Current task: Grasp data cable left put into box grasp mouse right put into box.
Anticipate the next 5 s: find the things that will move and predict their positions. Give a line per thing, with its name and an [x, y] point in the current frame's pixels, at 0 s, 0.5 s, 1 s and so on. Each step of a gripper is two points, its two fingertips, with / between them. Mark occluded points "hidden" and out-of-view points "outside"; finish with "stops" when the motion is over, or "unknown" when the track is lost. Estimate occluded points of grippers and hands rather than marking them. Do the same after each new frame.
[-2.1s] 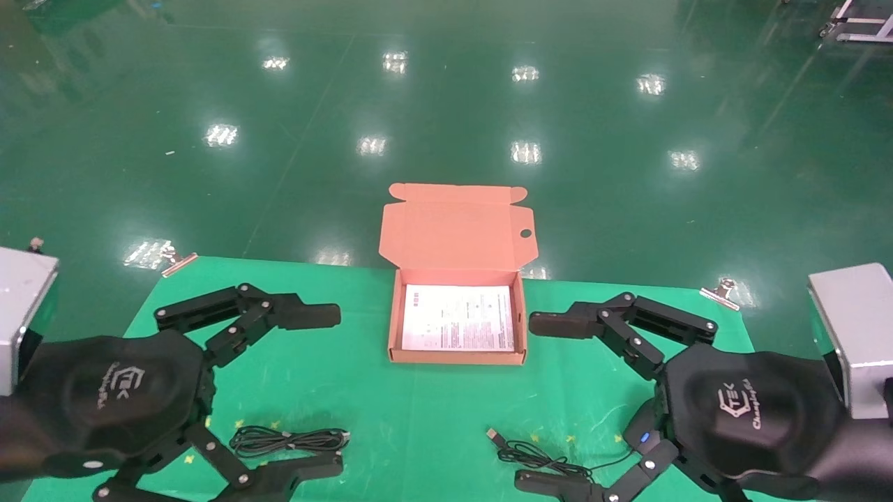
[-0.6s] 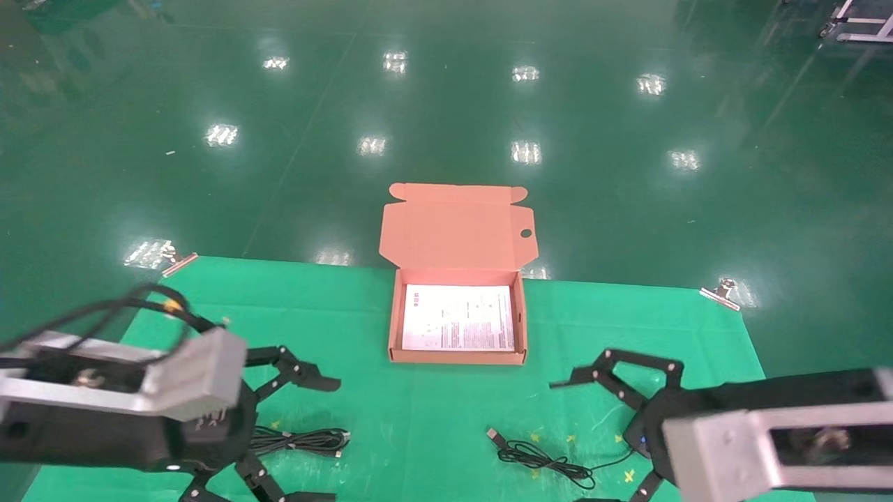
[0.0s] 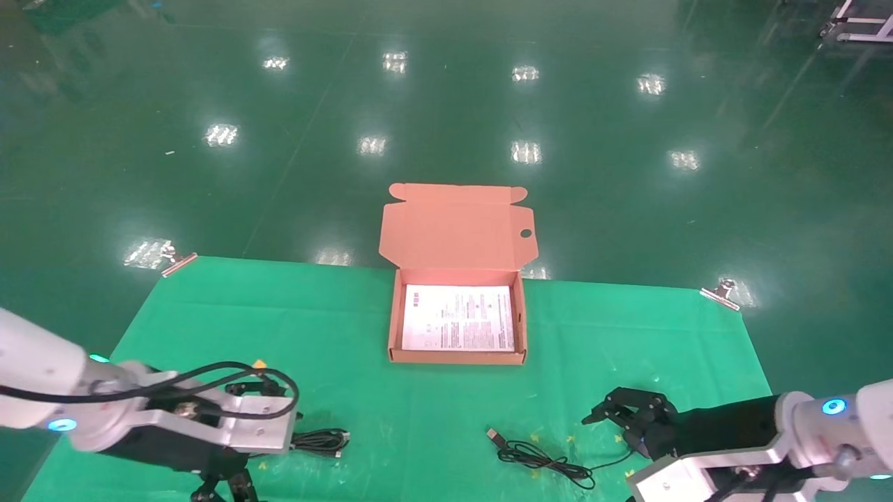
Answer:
black coiled data cable: [289, 442] [289, 442] [289, 442] [289, 442] [289, 442] [289, 439] [290, 436] [286, 423] [277, 395] [277, 347] [298, 253]
black wired mouse: [649, 425] [649, 425] [649, 425] [649, 425] [649, 425] [649, 425] [649, 425] [647, 424] [644, 419] [612, 378] [544, 271]
robot's left gripper: outside/[296, 435] [261, 476]/[272, 414] [278, 477]/[277, 421] [289, 473]/[283, 422] [288, 466]/[282, 416] [289, 461]/[284, 419] [291, 453]/[288, 430] [290, 440]/[289, 431] [271, 411]/[271, 405] [266, 358]/[266, 351] [290, 263]/[289, 256]
robot's right gripper: [626, 501]/[591, 435] [618, 499]/[586, 439] outside/[571, 448] outside/[563, 451] [575, 497]/[560, 439] [572, 492]/[560, 442] [568, 483]/[560, 452] [564, 472]/[561, 462] [570, 456]/[569, 451] [612, 347]/[612, 344] [568, 182]/[569, 179]

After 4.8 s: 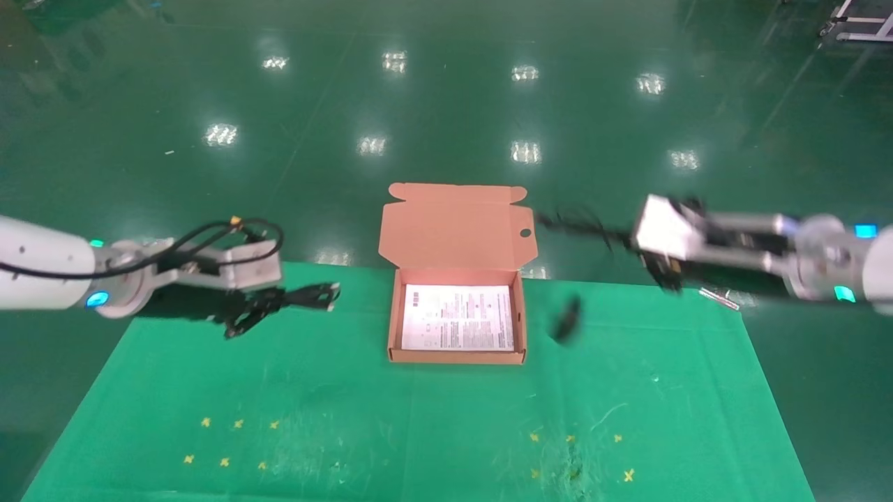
black coiled data cable: [286, 301] [315, 181] [309, 168] [282, 187] [263, 204] [261, 205] [261, 205] [282, 211] [374, 238] [432, 278] [453, 295]
black wired mouse: [567, 321] [509, 197] [483, 195] [463, 236] [438, 284] [419, 316] [439, 330] [446, 335] stops
robot's left gripper: [278, 306]/[277, 299] [302, 198]/[301, 191] [300, 166]/[299, 159] [266, 200]/[265, 193] [247, 215]/[245, 208] [246, 216]/[245, 209] [246, 216]/[245, 209] [271, 220]/[270, 213] [368, 241]/[367, 235] [426, 281]/[426, 275] [454, 307]/[453, 300]
robot's right gripper: [601, 249]/[602, 246] [519, 107]/[521, 103] [488, 85]/[489, 81] [474, 148]/[475, 144] [435, 207]/[436, 204] [443, 247]/[444, 244] [463, 283]/[464, 281] [473, 289]/[475, 283] [536, 270]/[547, 248] [584, 266]/[605, 226] [595, 267]/[619, 221]

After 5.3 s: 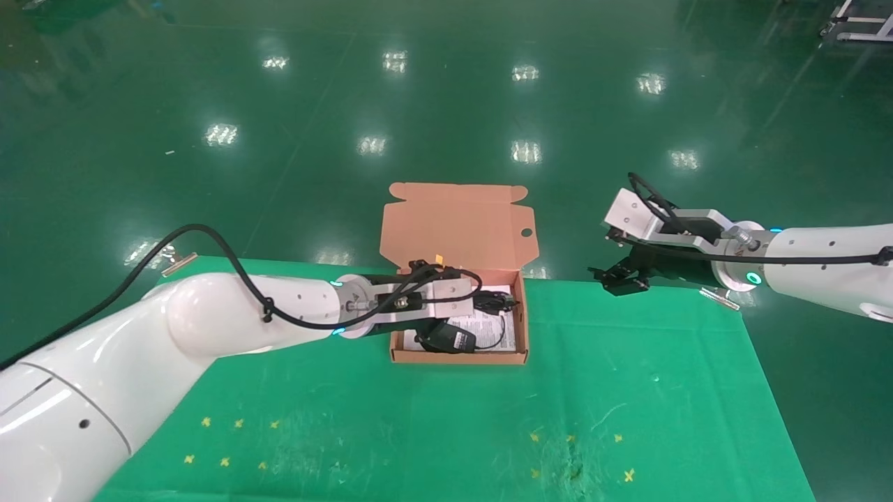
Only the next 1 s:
robot's left gripper: [454, 307]/[454, 300] [434, 263]/[432, 243] [415, 237]/[402, 196]
robot's right gripper: [595, 267]/[619, 221] [603, 233]/[628, 182] [599, 230]/[623, 177]

